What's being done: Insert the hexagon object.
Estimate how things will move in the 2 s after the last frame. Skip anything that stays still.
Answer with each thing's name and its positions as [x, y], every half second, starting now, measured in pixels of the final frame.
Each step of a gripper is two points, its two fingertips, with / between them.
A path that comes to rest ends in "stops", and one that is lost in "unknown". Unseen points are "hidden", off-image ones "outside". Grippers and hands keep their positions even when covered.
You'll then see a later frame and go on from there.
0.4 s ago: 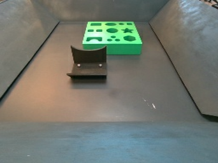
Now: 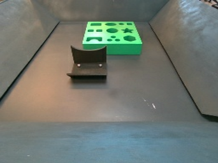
red hexagonal peg: hidden [125, 6] [134, 18] [131, 26] [125, 34]
green shape board: [112, 37] [112, 37] [112, 37] [112, 37] [108, 36]
robot gripper: outside [116, 4]/[133, 4] [125, 16]/[141, 17] [123, 23]/[139, 25] [118, 31]/[131, 35]

